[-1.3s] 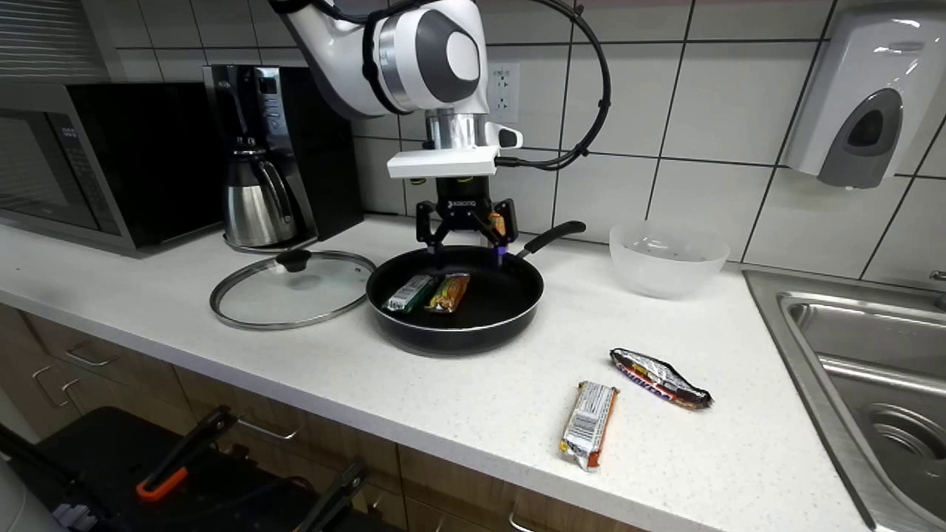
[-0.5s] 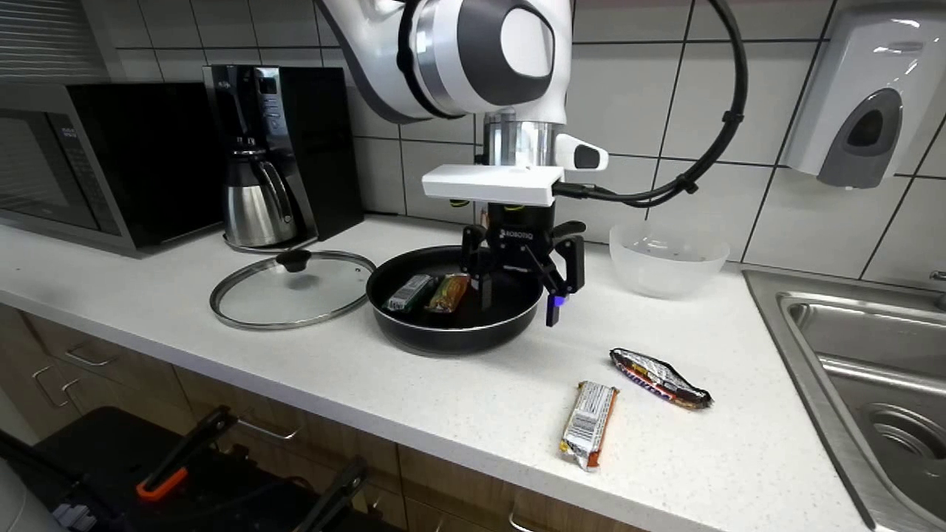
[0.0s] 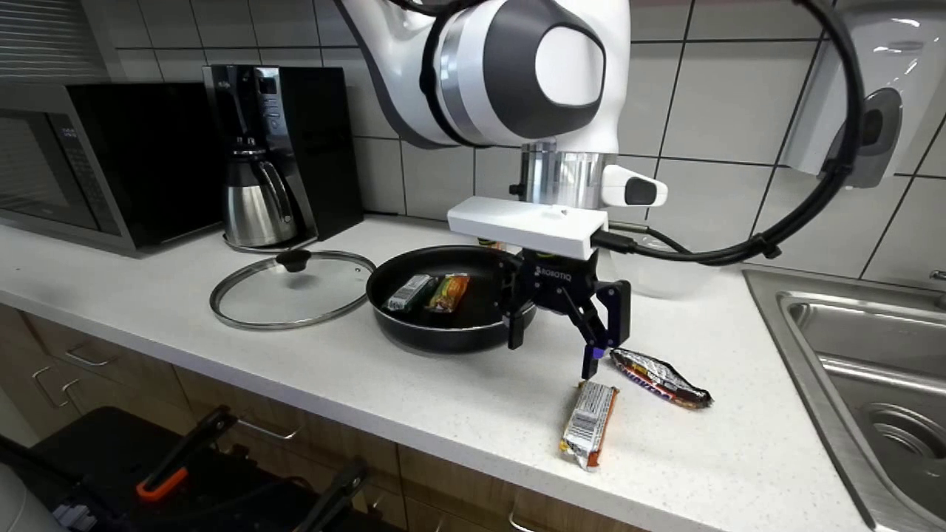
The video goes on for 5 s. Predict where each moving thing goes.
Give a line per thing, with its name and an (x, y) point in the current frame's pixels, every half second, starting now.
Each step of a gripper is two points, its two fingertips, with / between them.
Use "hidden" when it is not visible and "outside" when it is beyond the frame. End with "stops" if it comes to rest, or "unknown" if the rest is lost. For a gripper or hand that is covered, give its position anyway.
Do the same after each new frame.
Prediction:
silver and orange snack bar: (588, 424) (588, 424) (588, 424) (588, 424) (586, 420) (583, 408) (576, 363) (570, 318) (544, 297) (513, 281) (487, 279)
gripper: (587, 374)/(517, 350) (607, 410)/(536, 374) (618, 424)/(545, 386) (626, 430)/(551, 395) (610, 428)/(564, 407) (611, 416)/(578, 402) (618, 372)/(584, 363) (595, 315)/(565, 312) (561, 279)/(534, 279) (528, 264)/(504, 265) (497, 278)/(474, 279)

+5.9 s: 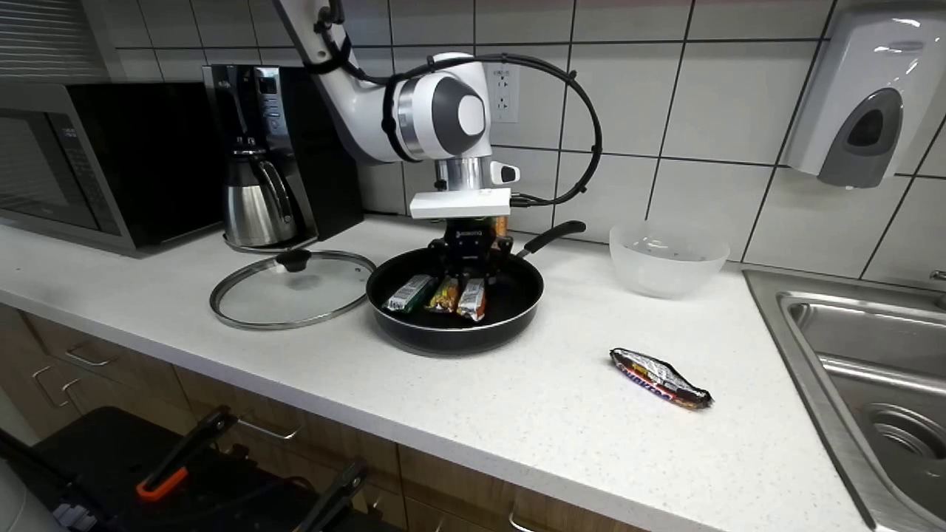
gripper: (486, 297)/(464, 298) (496, 289)/(457, 291) (510, 270)/(459, 273) (531, 261)/(477, 264) (568, 273)/(508, 275) (611, 297)/(542, 299) (646, 320)/(571, 321) (644, 322)/(569, 323) (644, 323)/(570, 324) (668, 338)/(595, 343) (685, 355)/(616, 361)

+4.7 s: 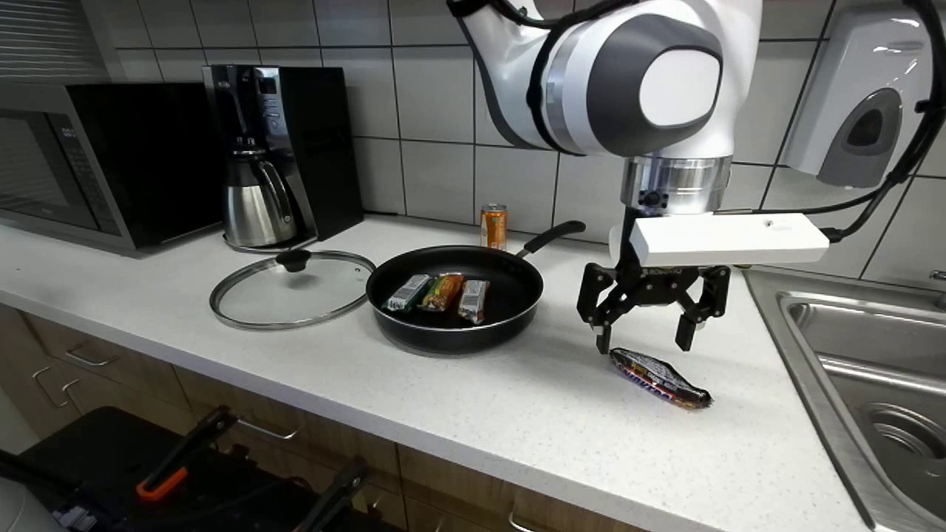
brown Snickers bar: (659, 378) (659, 378) (659, 378) (660, 380) (659, 381) (648, 349) (637, 316) (595, 286) (542, 269) (511, 268) (503, 281)
gripper: (678, 348)/(606, 353) (690, 359)/(623, 365) (683, 365)/(622, 373) (674, 370)/(617, 378) (657, 378)/(634, 381) (657, 355)/(648, 357) (638, 313)/(630, 315) (588, 283)/(580, 285) (538, 266)/(531, 268) (507, 267)/(500, 268) (504, 278)/(497, 280)

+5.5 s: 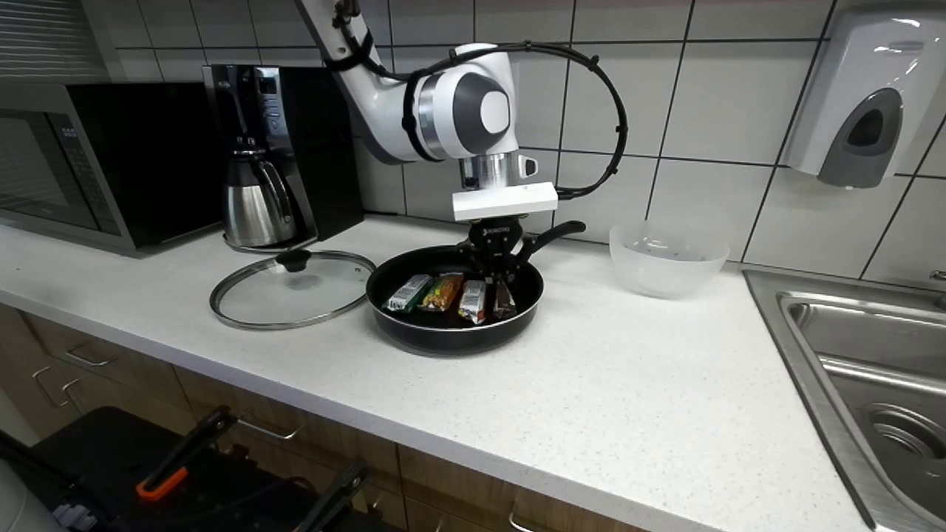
gripper: (504, 295)/(497, 297) (509, 300)/(496, 301) (526, 276)/(484, 283) (516, 251)/(466, 260) (485, 244)/(436, 252) (460, 242)/(411, 248) (460, 242)/(411, 249) (454, 237)/(406, 242) (434, 233)/(387, 238) (404, 224)/(357, 229) (379, 213)/(333, 217)

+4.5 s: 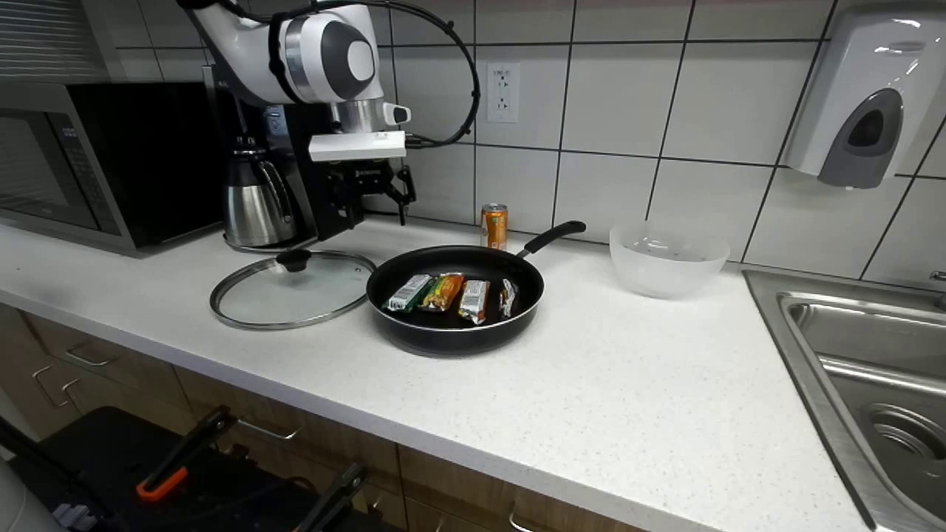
gripper: (402, 224)/(355, 228) (378, 212)/(332, 216) (359, 210)/(314, 212) (343, 218)/(297, 220) (333, 226)/(286, 228) (329, 236)/(283, 237) (326, 246)/(279, 247) (323, 255)/(275, 255) (320, 257)/(273, 256) (316, 260)/(268, 259) (314, 262)/(265, 261)

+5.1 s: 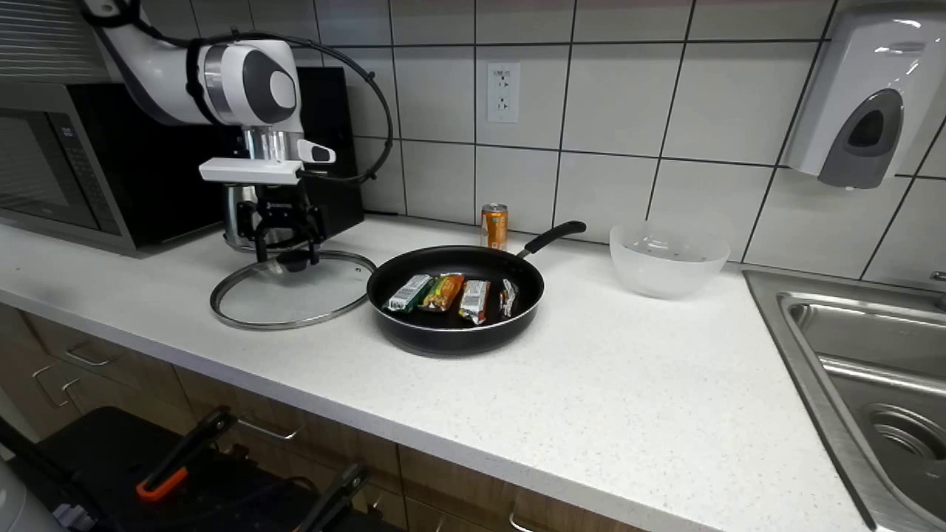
glass lid with black knob: (294, 288) (290, 288) (289, 281) (294, 269) (301, 254) (310, 241) (343, 250) (374, 259) (404, 268) (431, 273) (450, 273)
gripper: (314, 262)/(265, 261) (308, 265)/(275, 264) (307, 261)/(274, 260) (302, 239)/(268, 239) (303, 222)/(268, 222) (328, 216)/(293, 216) (364, 222)/(327, 221) (397, 233)/(357, 231) (433, 241)/(391, 238) (452, 243)/(410, 240) (472, 245)/(432, 243)

